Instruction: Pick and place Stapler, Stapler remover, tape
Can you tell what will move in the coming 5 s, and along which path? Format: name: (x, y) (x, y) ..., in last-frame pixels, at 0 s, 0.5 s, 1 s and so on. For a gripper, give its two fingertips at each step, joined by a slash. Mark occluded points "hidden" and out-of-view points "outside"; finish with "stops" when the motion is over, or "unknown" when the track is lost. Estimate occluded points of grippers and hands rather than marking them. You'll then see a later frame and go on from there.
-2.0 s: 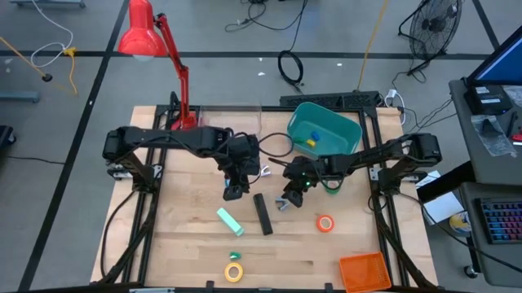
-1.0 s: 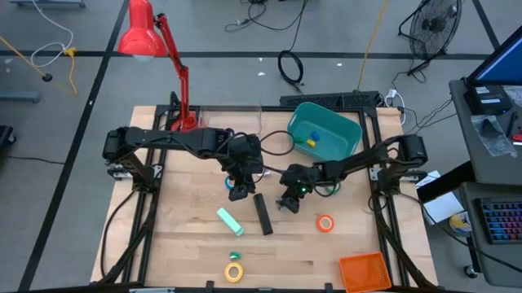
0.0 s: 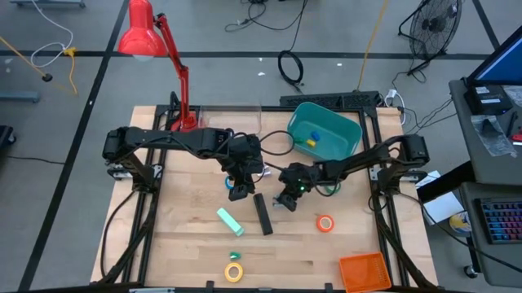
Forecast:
blue-grey staple remover: (280, 203) (288, 203) (334, 249) (363, 278) (354, 276) stops
robot's left gripper: (254, 189)/(254, 193) (254, 189)/(254, 193) (254, 189)/(253, 193) (254, 189)/(253, 193) (253, 187)/(252, 191) (253, 187)/(253, 191) (254, 187)/(253, 191) (255, 185)/(255, 189) (256, 164)/(257, 168) stops
robot's right gripper: (277, 200)/(278, 198) (287, 201)/(288, 200) (332, 244)/(333, 243) (361, 273)/(362, 272) (354, 272)/(355, 271) (354, 273)/(358, 268) (340, 265)/(344, 259) (315, 220)/(316, 216) (300, 178)/(304, 175) (292, 169)/(298, 167) (324, 193)/(329, 191)

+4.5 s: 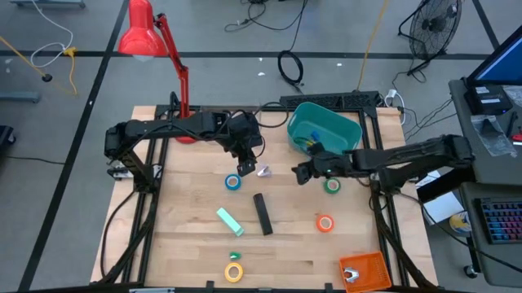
green tape roll: (332, 186) hidden hidden hidden (294, 193) (295, 170) (294, 155) (291, 153) (291, 151) (293, 151) (282, 150)
robot's left gripper: (256, 159)/(257, 163) (255, 161)/(256, 164) (256, 160)/(257, 164) (256, 162)/(257, 165) (255, 163)/(256, 166) (260, 149)/(261, 152) (280, 145)/(280, 148) (282, 141)/(283, 150) (287, 141)/(287, 149) (296, 147)/(295, 155) (290, 149)/(290, 151)
robot's right gripper: (292, 169)/(298, 167) (324, 193)/(329, 191) (329, 189)/(336, 186) (326, 192)/(334, 188) (310, 198)/(311, 198) (289, 168)/(288, 167) (293, 158)/(292, 157) (292, 156)/(291, 155) (292, 153)/(292, 152) (294, 151)/(294, 151) (297, 155)/(292, 151)

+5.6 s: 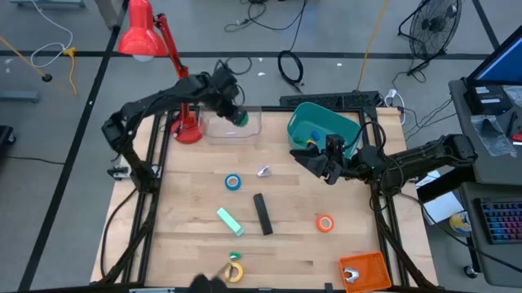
green tape roll: (241, 119) (223, 121) (218, 122) hidden (213, 138) (213, 138) hidden (213, 138) stops
robot's left gripper: (237, 118)/(239, 118) (220, 121)/(221, 122) (213, 123)/(214, 125) (210, 136)/(210, 138) (211, 130)/(213, 136) (217, 118)/(220, 125) (231, 149)/(235, 155) (217, 175)/(225, 179) (225, 182)/(232, 185) (224, 182)/(231, 185) (223, 177)/(230, 181)
robot's right gripper: (296, 157)/(290, 152) (296, 163)/(291, 157) (296, 163)/(292, 157) (295, 164)/(290, 158) (294, 163)/(290, 158) (294, 160)/(290, 156) (293, 157)/(289, 153) (293, 159)/(288, 156) (294, 168)/(288, 165) stops

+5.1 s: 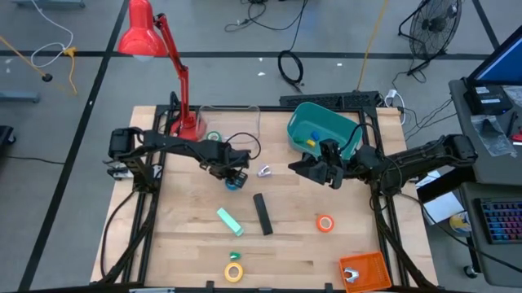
blue tape roll: (232, 182) (232, 184) (237, 172) (231, 128) (230, 134) (230, 136) stops
robot's left gripper: (223, 177)/(230, 180) (225, 182)/(229, 184) (237, 171)/(238, 171) (227, 127)/(229, 127) (226, 132)/(227, 133) (225, 135)/(227, 136) (220, 136)/(226, 139) (222, 116)/(230, 121) (242, 150)/(245, 157) (236, 185)/(240, 193) (231, 205)/(231, 215)

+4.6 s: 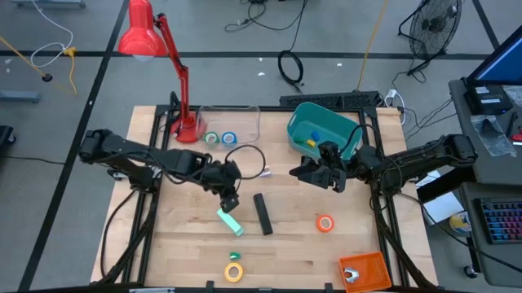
robot's left gripper: (236, 190)/(239, 197) (231, 209)/(230, 218) (232, 212)/(232, 221) (231, 214)/(231, 223) (225, 232)/(226, 241) (222, 259)/(223, 268) (227, 259)/(228, 262) (232, 257)/(232, 257) stops

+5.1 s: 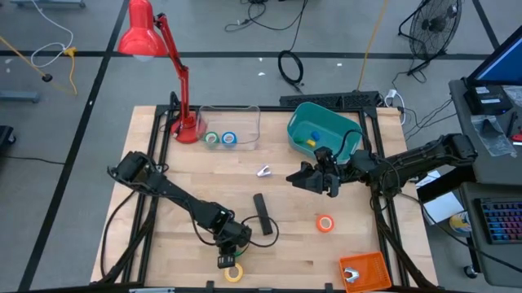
small green staple remover: (237, 253) (239, 243) (240, 235) hidden hidden (238, 235) (238, 235) (238, 235) hidden hidden hidden
robot's left gripper: (232, 254)/(232, 254) (235, 241)/(235, 241) (240, 234)/(240, 235) (231, 231)/(231, 231) (236, 219)/(236, 220) (238, 204)/(238, 204) (237, 199)/(237, 199) (240, 222)/(240, 222) (236, 230)/(237, 232) (234, 229)/(236, 236) (233, 226)/(237, 237)

